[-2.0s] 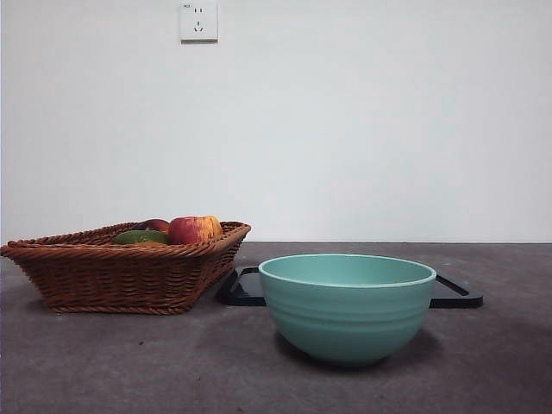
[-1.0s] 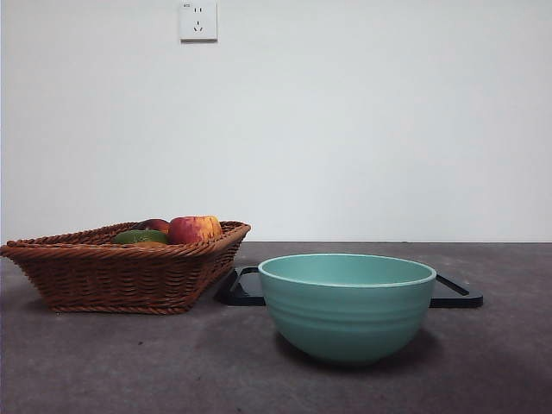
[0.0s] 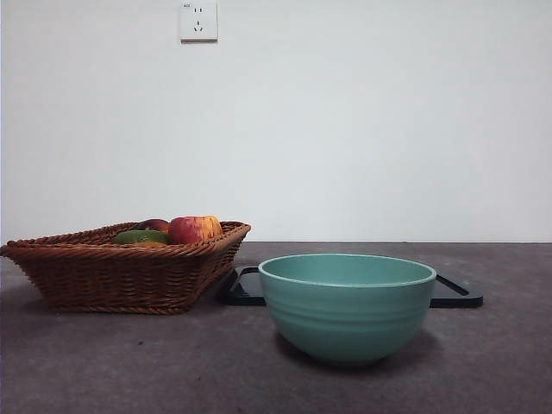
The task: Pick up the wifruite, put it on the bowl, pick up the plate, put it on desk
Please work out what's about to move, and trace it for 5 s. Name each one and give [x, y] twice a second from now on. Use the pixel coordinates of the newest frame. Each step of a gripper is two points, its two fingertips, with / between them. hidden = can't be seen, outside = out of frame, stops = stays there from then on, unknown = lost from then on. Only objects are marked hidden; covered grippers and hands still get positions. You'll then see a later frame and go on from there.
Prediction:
orange-brown fruit: [148, 264] [148, 264] [148, 264] [148, 264] [148, 264] [148, 264] [148, 264] [148, 264] [152, 216] [205, 143] [308, 201]
left gripper: outside outside outside outside outside [86, 142]/[146, 118] [116, 224]/[175, 212] [123, 265]/[179, 257] [128, 219]/[181, 216] [184, 140]/[242, 143] [287, 202]/[350, 203]

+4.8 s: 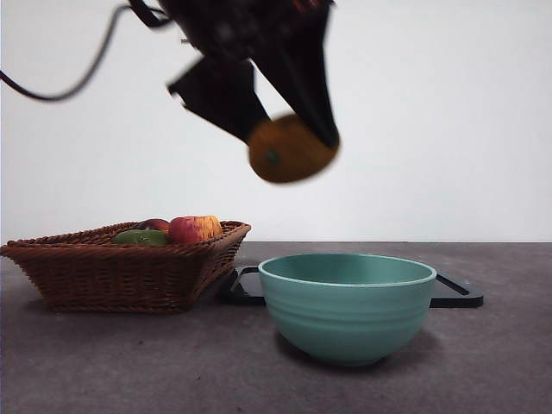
orange-brown fruit: [292, 148] [333, 289] [342, 306] [347, 309] [347, 309] [347, 309] [347, 309] [347, 309] [339, 274] [344, 197] [339, 248]
teal bowl: [347, 308] [347, 308] [341, 307] [346, 309] [346, 309] [346, 309] [346, 309] [346, 309] [337, 278] [343, 201] [336, 249]
left gripper: [271, 148]/[334, 147] [315, 292]/[376, 298] [314, 290]/[382, 287] [257, 75]/[318, 34] [122, 77]/[134, 27] [25, 76]/[0, 20] [33, 72]/[0, 17] stops
right gripper: outside outside outside outside outside outside [447, 166]/[503, 200] [396, 276]/[434, 281] [386, 265]/[405, 268] [385, 190]/[397, 194] [374, 239]/[384, 242]

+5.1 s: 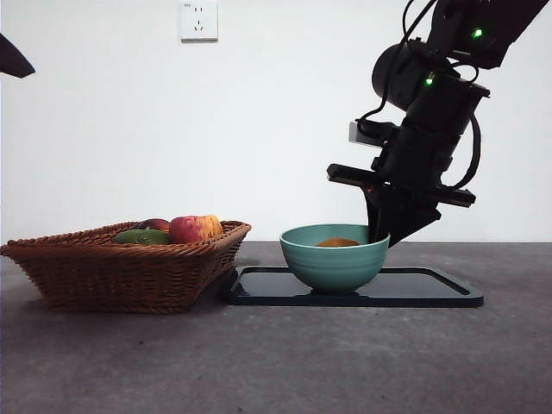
left gripper: [33, 72]/[0, 17] [33, 72]/[0, 17] [33, 72]/[0, 17] [33, 72]/[0, 17] [43, 70]/[13, 15] [85, 58]/[66, 5] [176, 63]/[183, 20] [283, 150]/[328, 129] [305, 240]/[346, 241] [314, 255]/[352, 255] [317, 256]/[350, 256]
right gripper: [373, 248]/[382, 250] [362, 223]/[392, 227] [420, 67]/[453, 83] [493, 19]/[525, 49] [520, 10]/[548, 44] [521, 10]/[548, 44] [523, 11]/[549, 45] [530, 17]/[550, 50] [543, 27]/[550, 60] [549, 29]/[550, 62] [549, 29]/[550, 62]

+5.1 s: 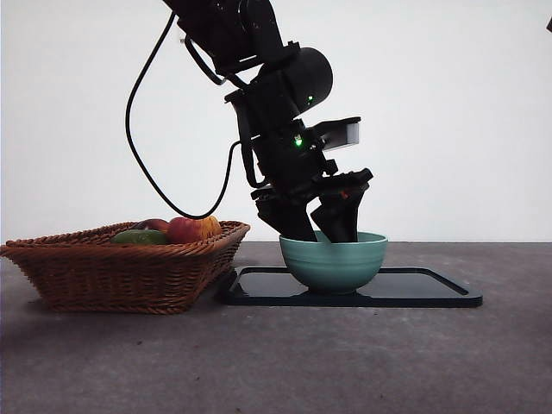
orange-brown fruit: hidden [329, 217] hidden hidden [112, 119] [127, 230] [136, 258] [139, 257] [143, 257] stops
left gripper: [317, 256]/[350, 256] [318, 218]/[352, 219] outside outside [87, 118]/[142, 114] [104, 232]/[153, 228] [105, 261]/[158, 258] [100, 238]/[160, 232] [104, 100]/[155, 56] [69, 56]/[89, 4] [63, 53]/[78, 0]
right gripper: [549, 29]/[550, 62] [549, 29]/[550, 62] [549, 29]/[550, 62] [547, 28]/[550, 61] [545, 28]/[550, 60] [545, 28]/[550, 60] [544, 27]/[550, 60] [541, 26]/[550, 59] [539, 24]/[550, 58] [538, 24]/[550, 58] [480, 40]/[517, 70]

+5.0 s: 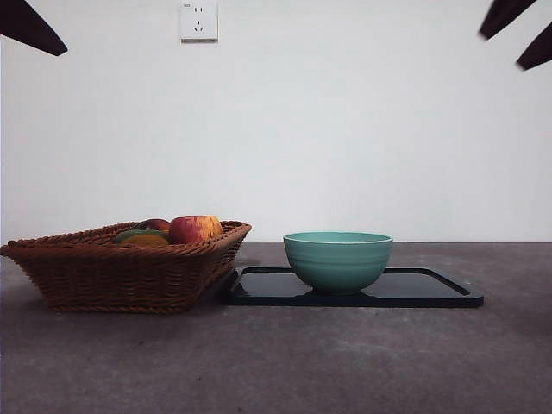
teal bowl: [337, 261] [337, 261] [337, 261] [337, 261] [336, 159] [378, 115] [358, 241] [351, 304] [348, 310] stops
right gripper: [483, 36]/[520, 67] [400, 130]/[437, 143] [368, 218]/[401, 226] [373, 243]/[387, 248] [377, 150]/[386, 154] [429, 97]/[444, 101] [403, 216]/[416, 217] [398, 280]/[413, 278] [382, 247]/[432, 254] [428, 62]/[474, 100] [461, 34]/[503, 84]

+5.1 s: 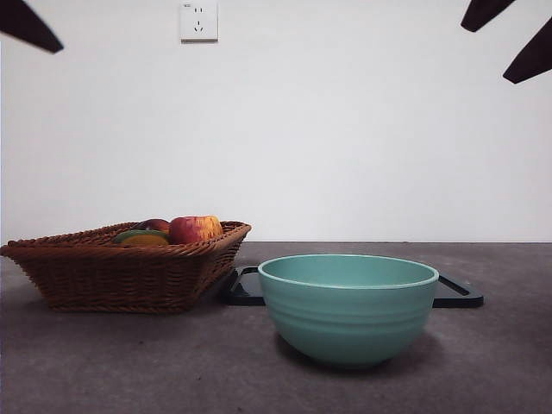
left gripper: [60, 50]/[73, 0] [72, 25]/[80, 15] [63, 0]/[68, 0] outside outside outside outside outside outside outside outside
right gripper: [467, 28]/[509, 80] [478, 47]/[487, 55] [478, 47]/[487, 55] [478, 47]/[487, 55] [478, 47]/[487, 55] [478, 47]/[487, 55] [477, 46]/[487, 55] [475, 45]/[486, 53] outside outside outside

